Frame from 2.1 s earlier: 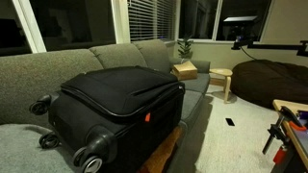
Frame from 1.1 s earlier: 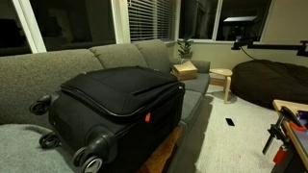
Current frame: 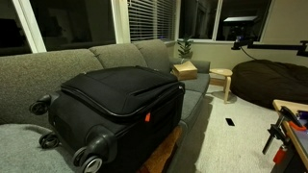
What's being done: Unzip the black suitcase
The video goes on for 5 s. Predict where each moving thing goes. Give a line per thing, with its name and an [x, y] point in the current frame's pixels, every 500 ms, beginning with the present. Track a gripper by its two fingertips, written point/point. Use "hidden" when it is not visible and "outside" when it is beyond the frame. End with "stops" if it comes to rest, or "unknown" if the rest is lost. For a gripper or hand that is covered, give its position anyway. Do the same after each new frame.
gripper: outside outside outside outside outside outside/[212, 1] [214, 5]/[209, 12] [213, 13]/[207, 21] [212, 20]/[206, 29] [211, 21]/[205, 30] [211, 29]/[204, 40]

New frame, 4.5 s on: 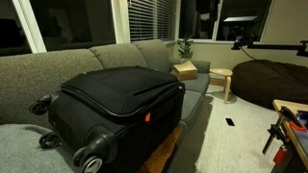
gripper: [211, 21]/[205, 30] [211, 30]/[204, 40] [209, 36]/[202, 47] [203, 44]/[196, 55] [203, 50]/[195, 61] [201, 55]/[193, 66] [198, 59]/[189, 70] [198, 60]/[187, 71] [195, 63]/[183, 74] [196, 65]/[184, 77] [195, 71]/[184, 83]

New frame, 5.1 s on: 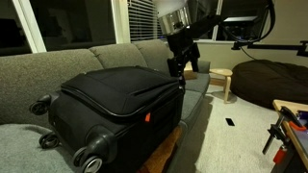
gripper: [195, 71]/[183, 83] [193, 71]/[182, 81] [191, 70]/[179, 80] [190, 73]/[178, 82] [195, 76]/[184, 83] [197, 77]/[187, 84] [197, 77]/[187, 85] [196, 78]/[186, 86] [193, 76]/[183, 84] [195, 79]/[185, 87] [198, 82]/[187, 90]

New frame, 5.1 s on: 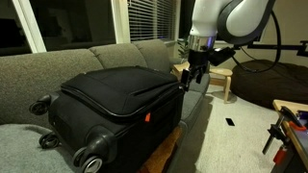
gripper: [197, 82]/[187, 90] [196, 82]/[185, 89] [195, 82]/[184, 88] [194, 83]/[183, 89] [194, 85]/[184, 92] [193, 86]/[183, 93] [192, 87]/[182, 94] [192, 88]/[181, 95] [189, 90]/[182, 94] [189, 90]/[182, 94] [185, 91]/[183, 92]

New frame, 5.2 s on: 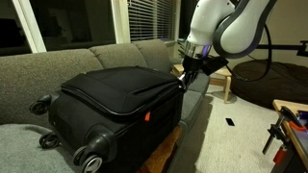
gripper: [184, 91]/[184, 91] [184, 90]/[183, 91] [183, 91]/[183, 91] [183, 91]/[182, 91] [182, 91]/[182, 92] [179, 92]/[179, 92] [181, 89]/[178, 93] [186, 84]/[178, 93] stops

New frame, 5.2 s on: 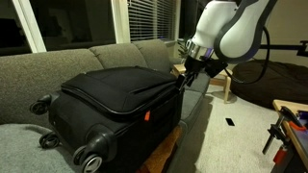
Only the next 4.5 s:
gripper: [188, 85]/[178, 92] [187, 86]/[179, 92] [187, 85]/[179, 92] [185, 86]/[177, 93] [183, 89]/[176, 95] [182, 91]/[175, 97] [182, 92]/[174, 98] [180, 96]/[176, 99] [179, 97]/[178, 97] [179, 97]/[178, 98]

